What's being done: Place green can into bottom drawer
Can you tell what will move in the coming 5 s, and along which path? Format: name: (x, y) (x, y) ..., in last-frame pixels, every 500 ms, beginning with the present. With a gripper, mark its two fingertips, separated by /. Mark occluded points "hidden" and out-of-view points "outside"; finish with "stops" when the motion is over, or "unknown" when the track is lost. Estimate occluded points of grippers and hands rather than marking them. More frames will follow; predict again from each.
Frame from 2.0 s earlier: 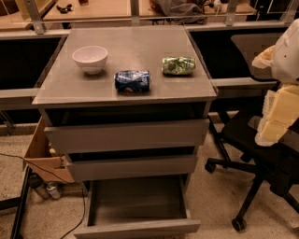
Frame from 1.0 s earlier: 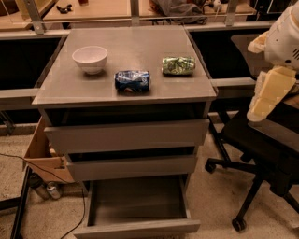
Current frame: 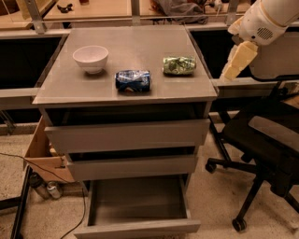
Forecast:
green can: (178, 66) (178, 66) (178, 66) (178, 66) (178, 66) (178, 66) (178, 66) (179, 67) (180, 70) (187, 68) (203, 56)
robot gripper: (224, 79)/(230, 31) (206, 76)/(216, 33) (191, 74)/(198, 36) (180, 77)/(182, 39) (173, 80)/(172, 43) (171, 84)/(168, 49) (169, 87)/(165, 54) (168, 88)/(164, 58) (165, 84)/(163, 64) (169, 81)/(167, 65) (181, 67)/(180, 54)

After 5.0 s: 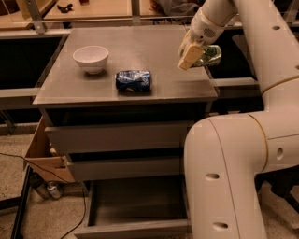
green can: (203, 56) (214, 37) (216, 23) (212, 24) (193, 59) (180, 87) (172, 101) (169, 106) (165, 113) (157, 136) (148, 160)
robot gripper: (181, 67)/(180, 54) (187, 47)/(187, 32) (183, 32)/(184, 15) (172, 27)/(176, 10) (157, 60)/(164, 38) (151, 86)/(157, 70) (146, 98)/(152, 86) (145, 102)/(151, 91) (141, 109)/(147, 98) (132, 134)/(137, 122) (122, 158)/(127, 144)

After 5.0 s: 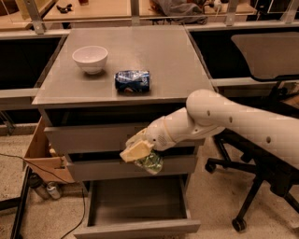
green can: (148, 160) (141, 178) (135, 194) (132, 204) (131, 209) (129, 212) (128, 213) (128, 213) (128, 211) (127, 207) (127, 205)
robot gripper: (122, 158)/(127, 144) (117, 174)/(122, 162) (114, 187)/(119, 176) (115, 195)/(120, 185) (115, 199)/(121, 191) (115, 200)/(121, 194) (115, 200)/(121, 196) (117, 198)/(122, 196) (118, 196)/(122, 195) (119, 192)/(122, 192) (119, 191)/(123, 191)

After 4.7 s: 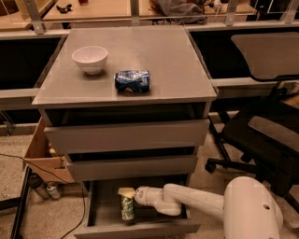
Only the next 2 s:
green can: (127, 206) (127, 205) (128, 204) (125, 199) (122, 194)

